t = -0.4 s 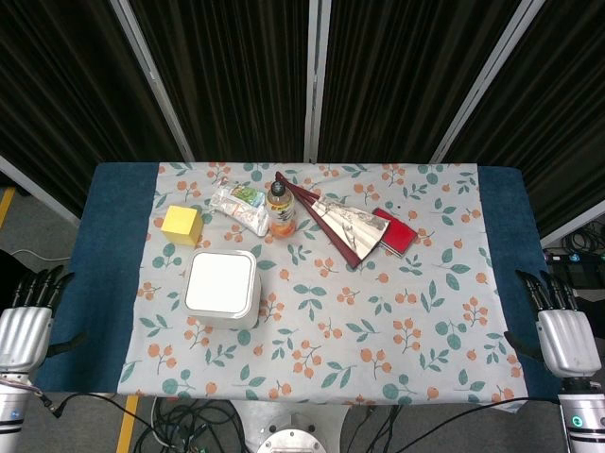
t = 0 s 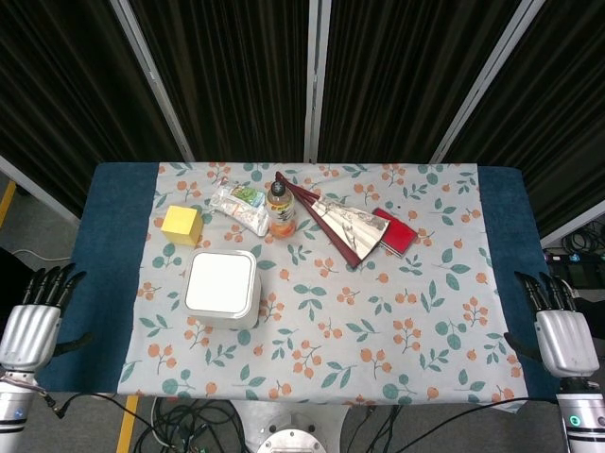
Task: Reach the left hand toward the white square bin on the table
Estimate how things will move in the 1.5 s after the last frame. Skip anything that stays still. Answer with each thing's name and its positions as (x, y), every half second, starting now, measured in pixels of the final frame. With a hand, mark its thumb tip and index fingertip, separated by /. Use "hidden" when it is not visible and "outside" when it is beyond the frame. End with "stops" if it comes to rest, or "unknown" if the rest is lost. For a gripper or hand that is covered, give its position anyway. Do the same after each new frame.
left hand: (91, 335)/(85, 273) (162, 334)/(183, 285) (180, 332)/(205, 292) (171, 324)/(191, 280)

